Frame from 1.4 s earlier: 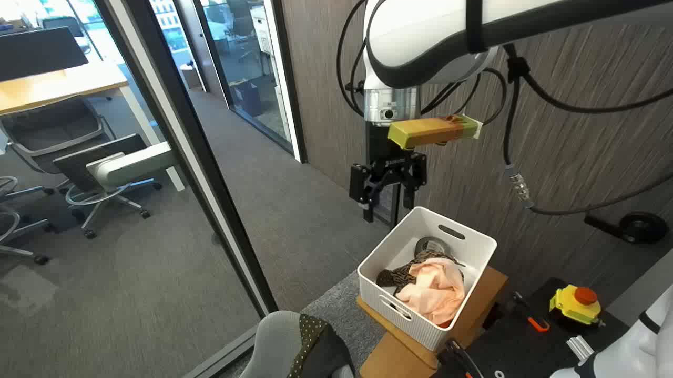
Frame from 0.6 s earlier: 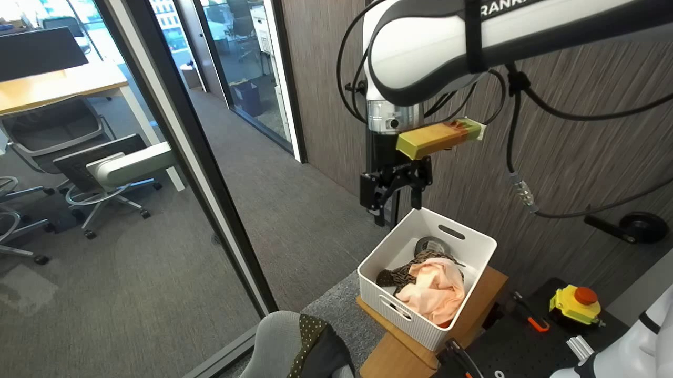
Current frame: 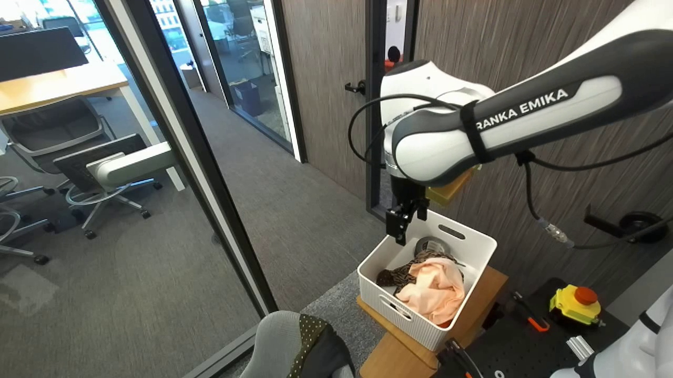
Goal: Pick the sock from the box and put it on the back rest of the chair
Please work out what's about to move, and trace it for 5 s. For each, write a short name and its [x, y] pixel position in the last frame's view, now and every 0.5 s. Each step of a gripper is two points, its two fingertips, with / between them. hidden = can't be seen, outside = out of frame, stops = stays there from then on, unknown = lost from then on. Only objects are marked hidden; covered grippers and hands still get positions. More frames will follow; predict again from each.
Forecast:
gripper: [421, 219]/[402, 242] [415, 233]/[409, 256] [412, 252]/[411, 275] [401, 259]/[403, 282] [395, 261]/[401, 283] [388, 266]/[392, 288] [386, 273]/[389, 293] [388, 273]/[389, 288] [387, 277]/[387, 281] [387, 278]/[387, 280] [392, 284]/[392, 286]

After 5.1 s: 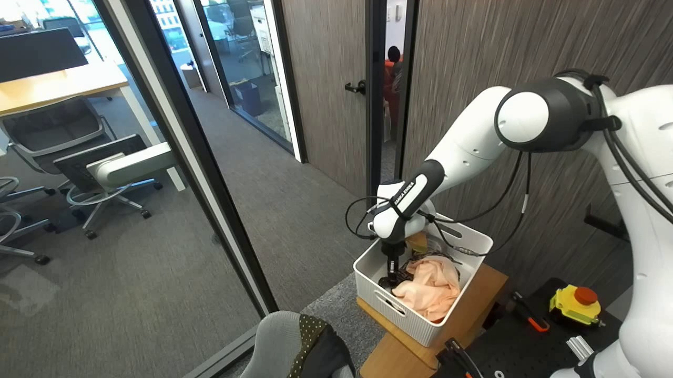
dark polka-dot sock: [396, 281] [396, 271] [395, 260] [379, 248] [353, 242] [334, 239] [312, 238] [304, 249] [301, 280] [296, 307] [292, 324]
gripper: [393, 284]/[393, 286] [396, 276]/[396, 278] [387, 257]/[386, 259] [364, 241]/[364, 243] [333, 228]/[333, 230] [310, 229]/[310, 232] [290, 221]/[290, 224] [282, 228]/[282, 231] [283, 268]/[284, 271] [276, 307]/[276, 310] [265, 342]/[266, 345]

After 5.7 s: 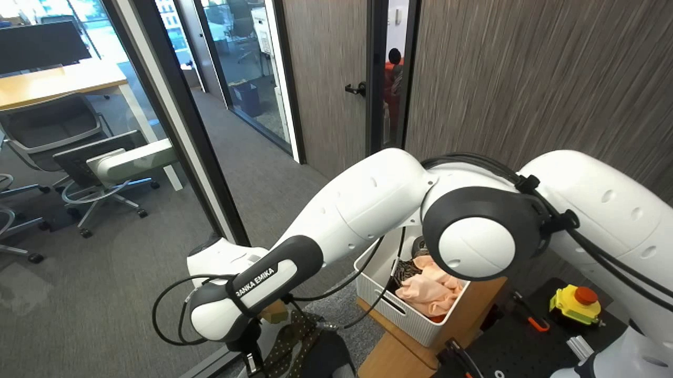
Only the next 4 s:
gripper: outside outside [261, 375]/outside [260, 358]/outside [274, 320]/[273, 345] [296, 280]/[289, 308] [330, 253]/[314, 283] [375, 241]/[347, 272] [441, 234]/[406, 266]

